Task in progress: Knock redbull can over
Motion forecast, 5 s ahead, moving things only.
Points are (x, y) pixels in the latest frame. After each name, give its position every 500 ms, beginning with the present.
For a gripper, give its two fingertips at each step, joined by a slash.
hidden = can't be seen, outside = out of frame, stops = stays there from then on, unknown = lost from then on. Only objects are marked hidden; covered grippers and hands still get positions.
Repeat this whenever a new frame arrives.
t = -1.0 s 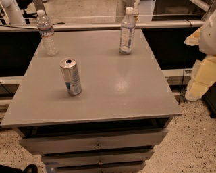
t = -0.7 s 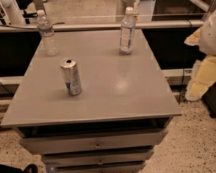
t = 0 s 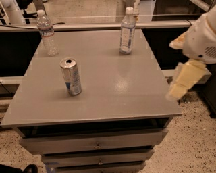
silver Red Bull can: (71, 77) (71, 77) (71, 77) (71, 77) (71, 77) (71, 77) (71, 77) (63, 79) (56, 84) (61, 79) (71, 68)
robot gripper with yellow fingers: (170, 98)/(170, 45) (136, 102)/(144, 56) (112, 105)/(125, 64) (97, 107)/(114, 68) (92, 104)/(110, 66) (79, 104)/(96, 65) (61, 105)/(78, 66) (51, 100)/(65, 71) (48, 91)/(56, 77) (54, 87)/(60, 72) (65, 77)/(70, 62)

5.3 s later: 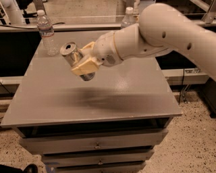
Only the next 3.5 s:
silver Red Bull can: (78, 62) (90, 70) (95, 81) (94, 83) (92, 87) (91, 89) (93, 85) (92, 88)
robot gripper with yellow fingers: (72, 70)/(76, 55) (84, 79)/(88, 64) (89, 90)/(92, 76) (87, 91)/(91, 77) (86, 97)/(92, 75) (86, 105)/(96, 70) (87, 106)/(98, 67) (94, 98)/(108, 58)

